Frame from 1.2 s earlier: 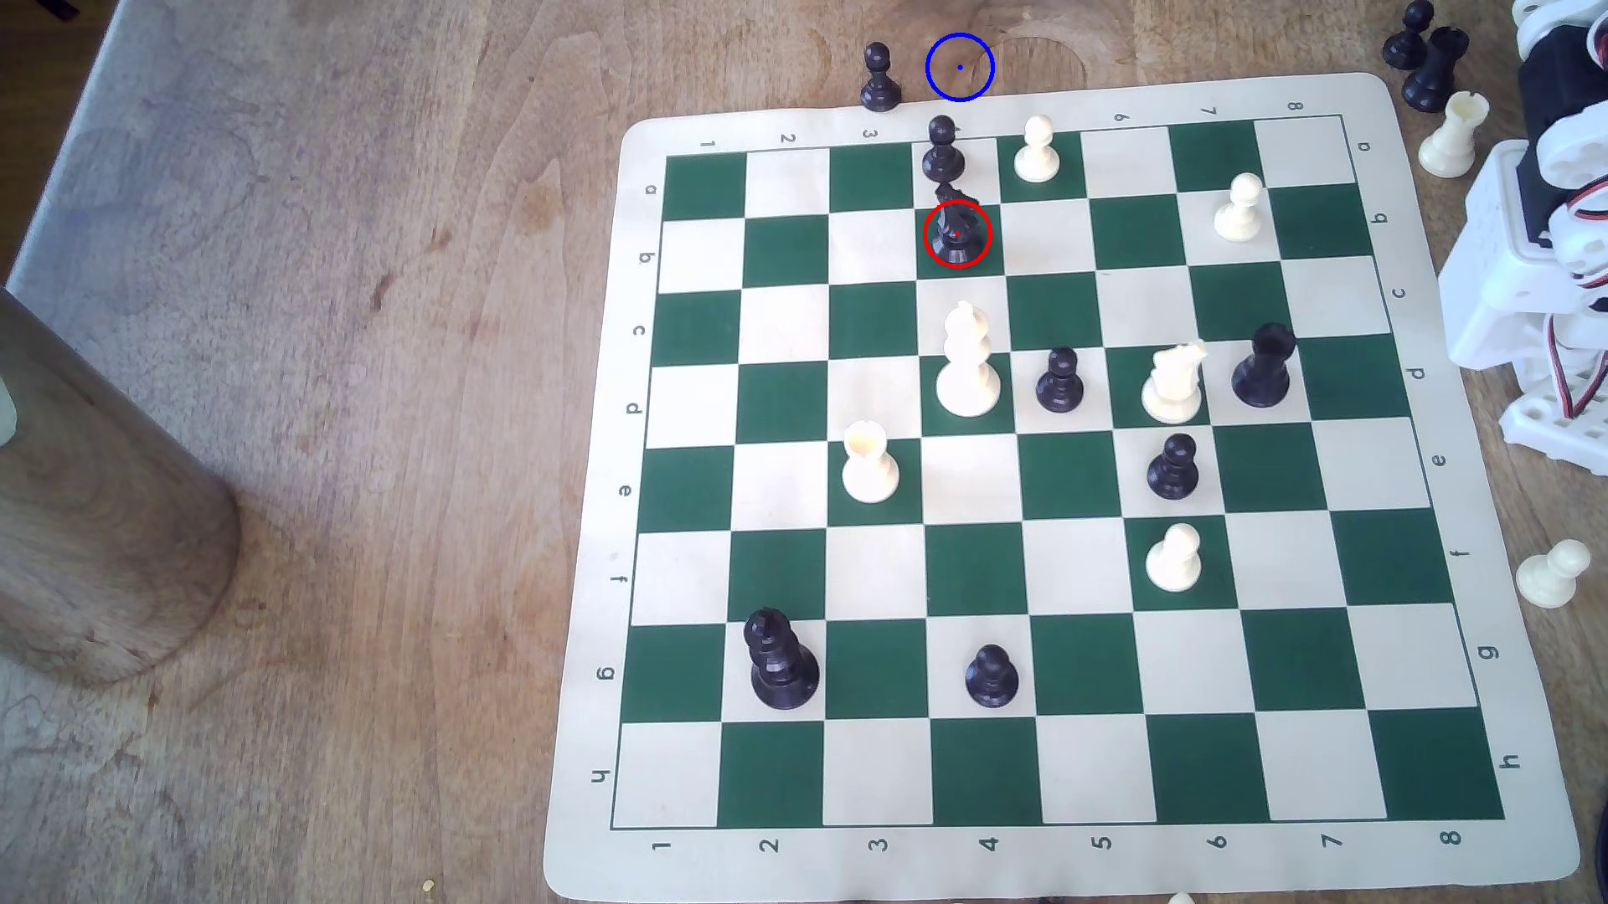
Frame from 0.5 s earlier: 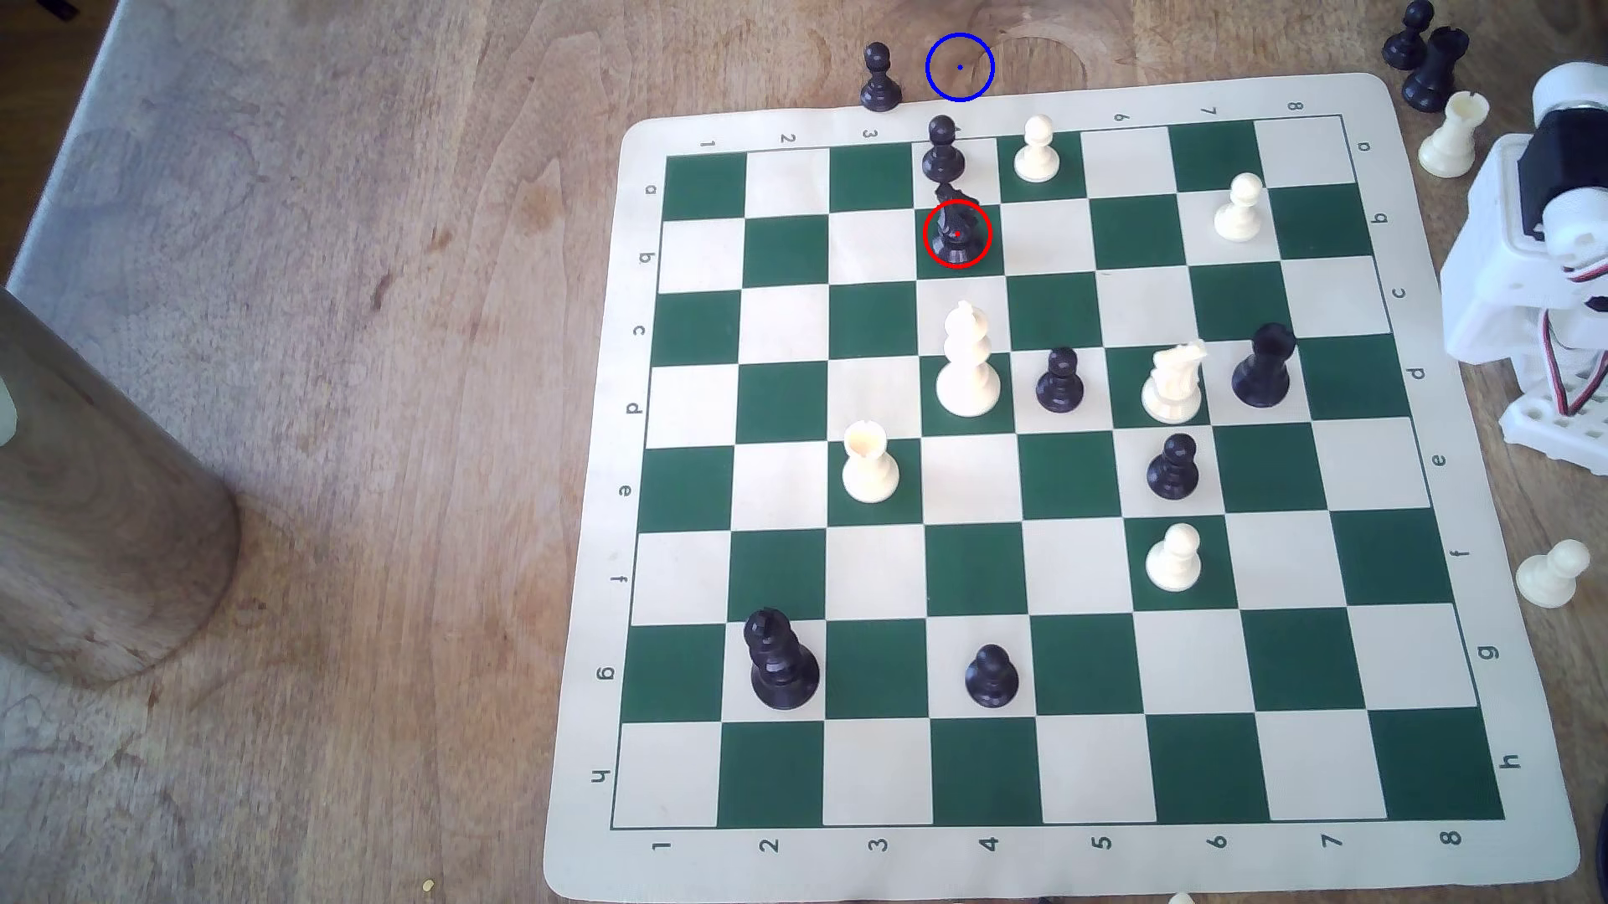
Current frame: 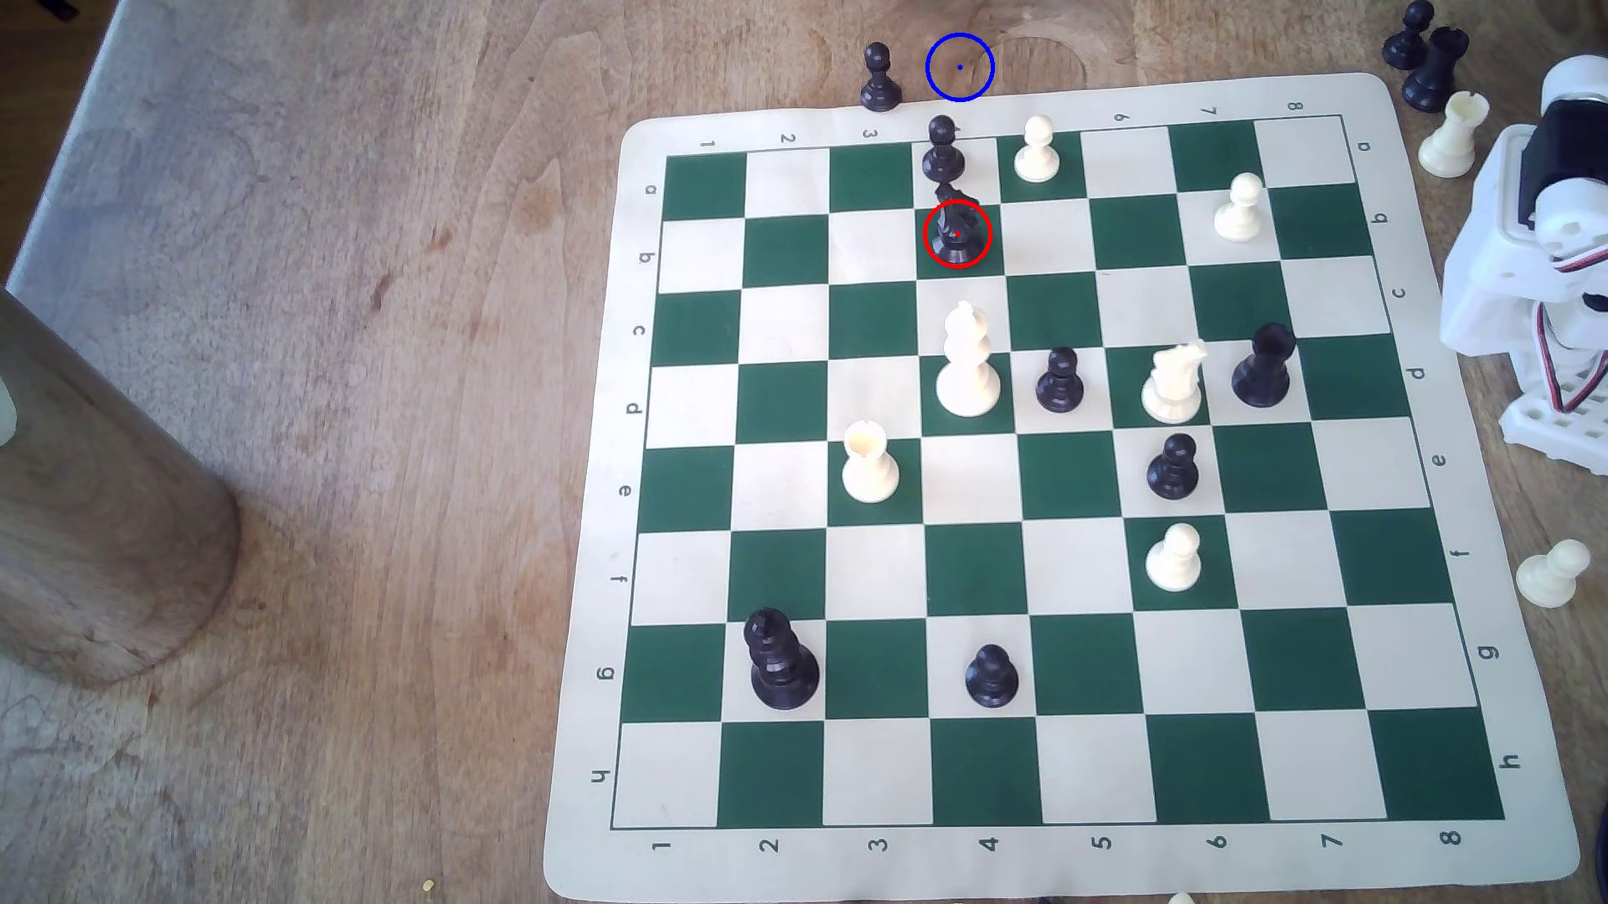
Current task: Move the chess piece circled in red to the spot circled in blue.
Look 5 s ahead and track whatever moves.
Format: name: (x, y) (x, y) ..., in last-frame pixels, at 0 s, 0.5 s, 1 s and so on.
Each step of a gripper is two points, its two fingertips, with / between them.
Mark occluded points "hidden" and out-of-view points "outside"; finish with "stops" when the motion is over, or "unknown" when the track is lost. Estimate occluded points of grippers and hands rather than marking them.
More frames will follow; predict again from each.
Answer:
black chess bishop: (957, 226) (957, 226) (957, 226) (957, 226) (957, 226) (957, 226) (957, 226) (957, 227) (978, 186) (1029, 84) (1045, 39)
gripper: outside (1055, 30)/(1055, 30) (970, 102)/(974, 96) (944, 147)/(962, 124) (942, 191)/(966, 161) (953, 201)/(975, 170) (930, 221)/(951, 190) (931, 239)/(939, 227) (948, 225)/(951, 220) (998, 76)/(1002, 72) (1016, 15)/(1021, 11)

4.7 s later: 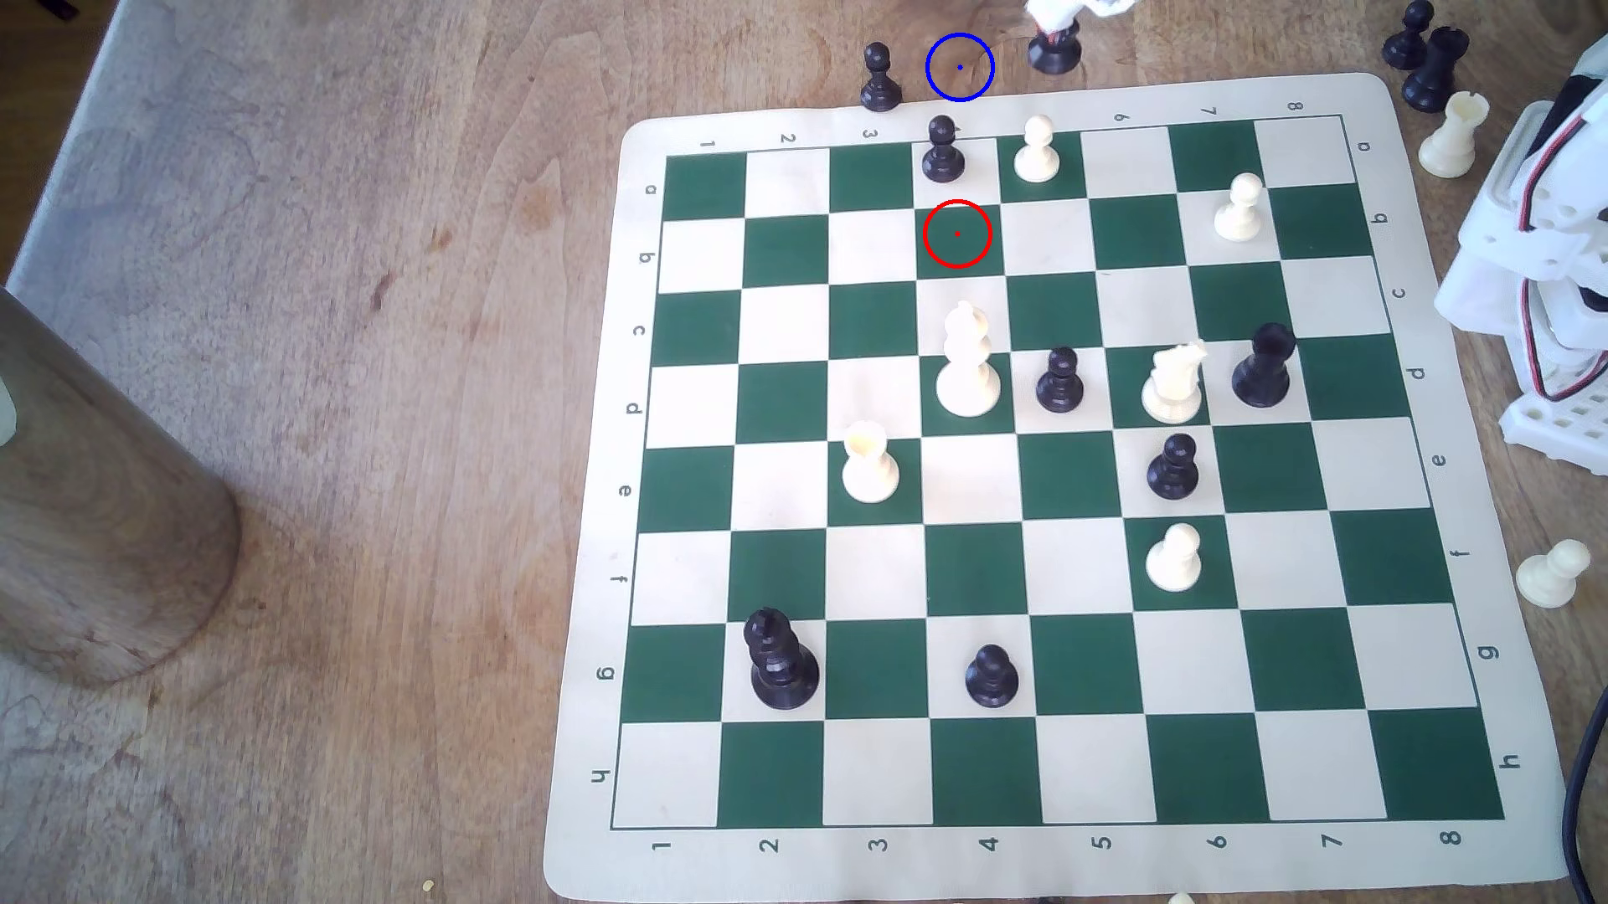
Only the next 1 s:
gripper: (1024, 30)/(1029, 26) (1007, 20)/(1011, 16) (998, 51)/(1003, 48)

